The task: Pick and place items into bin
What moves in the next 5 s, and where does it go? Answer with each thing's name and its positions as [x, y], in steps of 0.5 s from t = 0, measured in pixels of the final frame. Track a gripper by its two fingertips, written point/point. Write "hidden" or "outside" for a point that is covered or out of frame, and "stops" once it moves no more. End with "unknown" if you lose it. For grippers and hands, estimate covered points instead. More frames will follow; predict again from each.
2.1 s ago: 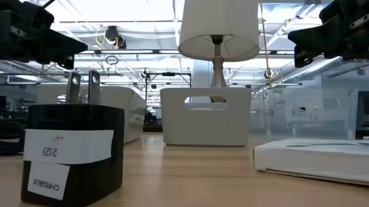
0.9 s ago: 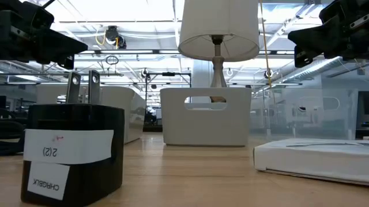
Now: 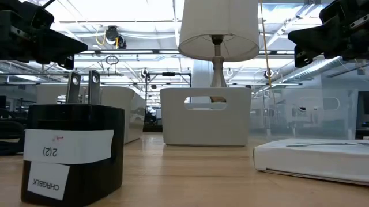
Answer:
robot's left gripper: [87, 48]/[86, 48] [87, 48]/[86, 48] [87, 48]/[86, 48] [87, 48]/[86, 48] [87, 36]/[86, 35] [87, 37]/[86, 35] [76, 50]/[74, 49] [73, 39]/[72, 38] [8, 88]/[5, 87] outside outside
robot's right gripper: [295, 45]/[295, 45] [295, 45]/[295, 45] [295, 45]/[295, 45] [295, 45]/[295, 45] [295, 42]/[295, 42] [295, 43]/[295, 43] [285, 50]/[285, 50] [285, 46]/[285, 46] stops

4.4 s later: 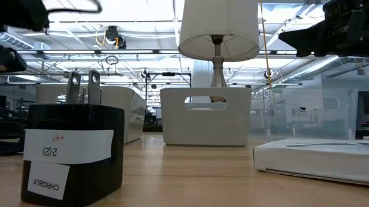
black coiled cable with red strap: [8, 137] [8, 137] [8, 137] [5, 103] [1, 70] [72, 13] [92, 55] [91, 75] [93, 82] [95, 88] [97, 93]
robot's left gripper: outside outside outside outside outside [81, 23]/[80, 19] [99, 61]/[100, 60] [97, 82]/[99, 82] [100, 97]/[101, 96] stops

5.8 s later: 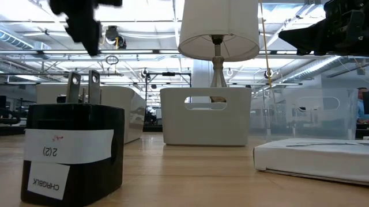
red coiled cable: hidden hidden hidden hidden hidden hidden hidden [1, 82] [62, 27] [93, 46] [88, 85]
robot's left gripper: [94, 57]/[89, 47] outside outside outside outside outside outside outside [34, 22]/[32, 21] [89, 48]/[90, 47] [81, 88]/[82, 88]

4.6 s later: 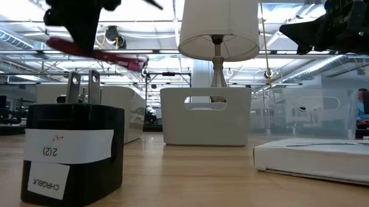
red coiled cable: [97, 55] [88, 85] hidden hidden hidden hidden hidden hidden hidden hidden hidden
robot's left gripper: [88, 57]/[88, 56] [83, 93]/[84, 93] [85, 101]/[86, 100] [89, 100]/[92, 98] [112, 50]/[108, 38] outside outside outside outside outside outside

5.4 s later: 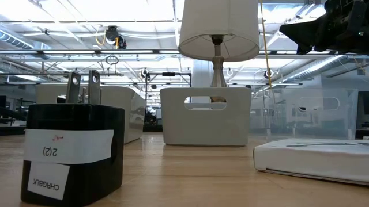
robot's left gripper: outside [34, 35]/[33, 35] [111, 64]/[111, 64] [111, 103]/[111, 103] [111, 102]/[112, 104] [124, 53]/[125, 49] [85, 11]/[85, 11] outside [82, 20]/[82, 20] [80, 45]/[80, 45] [87, 74]/[85, 74]
robot's right gripper: [286, 37]/[286, 37] [286, 37]/[286, 37] [286, 38]/[286, 38] [286, 39]/[286, 39] [286, 38]/[286, 39] [285, 39]/[285, 39] [285, 38]/[285, 38] [286, 36]/[286, 36] [284, 41]/[284, 41] [284, 27]/[283, 27] outside

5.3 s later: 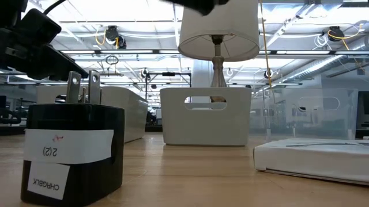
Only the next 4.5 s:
white charger block: [88, 129] [88, 129] [88, 129] [88, 129] [88, 129] [86, 112] [84, 84] [82, 56] [131, 60] [182, 76]
robot's right gripper: outside outside/[116, 20] [91, 17]/[101, 42] [98, 45]/[105, 63] [63, 82]/[78, 90] [78, 106]/[89, 108] [82, 109]/[87, 111] [77, 79]/[80, 82] [153, 12]/[154, 16] [185, 94]/[187, 93]

